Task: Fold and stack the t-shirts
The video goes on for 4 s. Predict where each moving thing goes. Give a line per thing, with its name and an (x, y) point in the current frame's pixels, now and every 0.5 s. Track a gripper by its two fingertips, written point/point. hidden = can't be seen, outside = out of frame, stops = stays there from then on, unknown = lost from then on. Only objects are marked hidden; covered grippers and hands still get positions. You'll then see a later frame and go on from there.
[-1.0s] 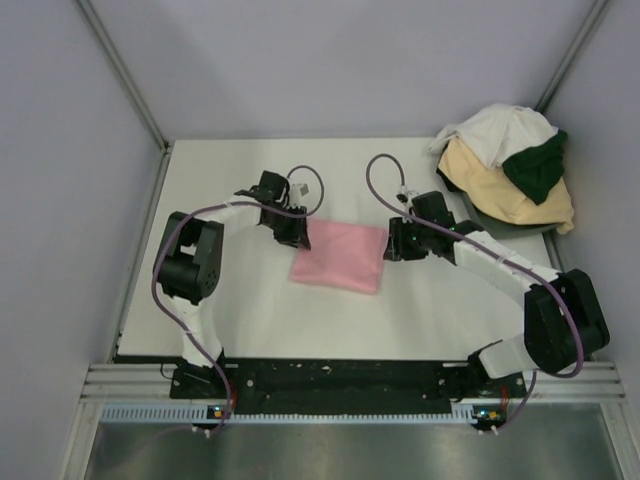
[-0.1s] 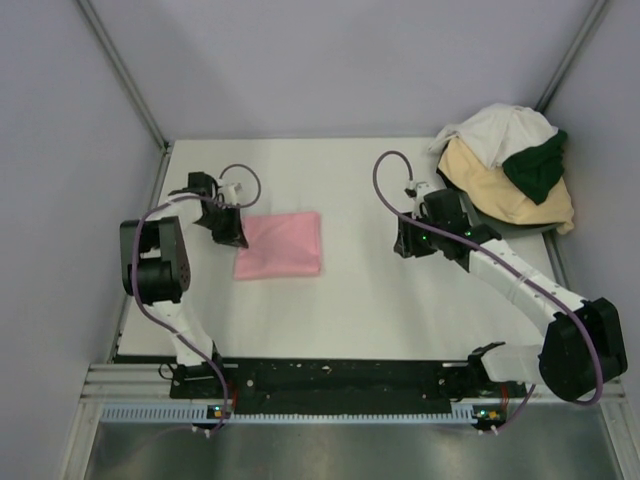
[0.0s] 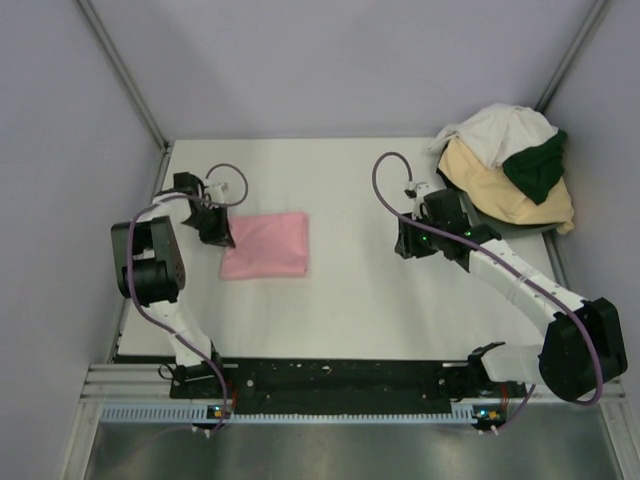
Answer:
folded pink t-shirt: (265, 246) (217, 245) (183, 245) stops
robot's left gripper: (234, 246)/(234, 246) (172, 248)/(172, 248) (148, 240)/(151, 240) (130, 228)/(138, 230) (212, 228)/(225, 236) (239, 257)/(255, 268) (239, 248)/(260, 256) (231, 238)/(255, 244) unknown
robot's right gripper: (397, 249)/(409, 246) (402, 250)/(414, 247) (405, 250)/(417, 246) (406, 249)/(420, 245) (413, 251)/(431, 247) (425, 253)/(446, 251) (437, 247)/(461, 246) (439, 251)/(463, 251) unknown

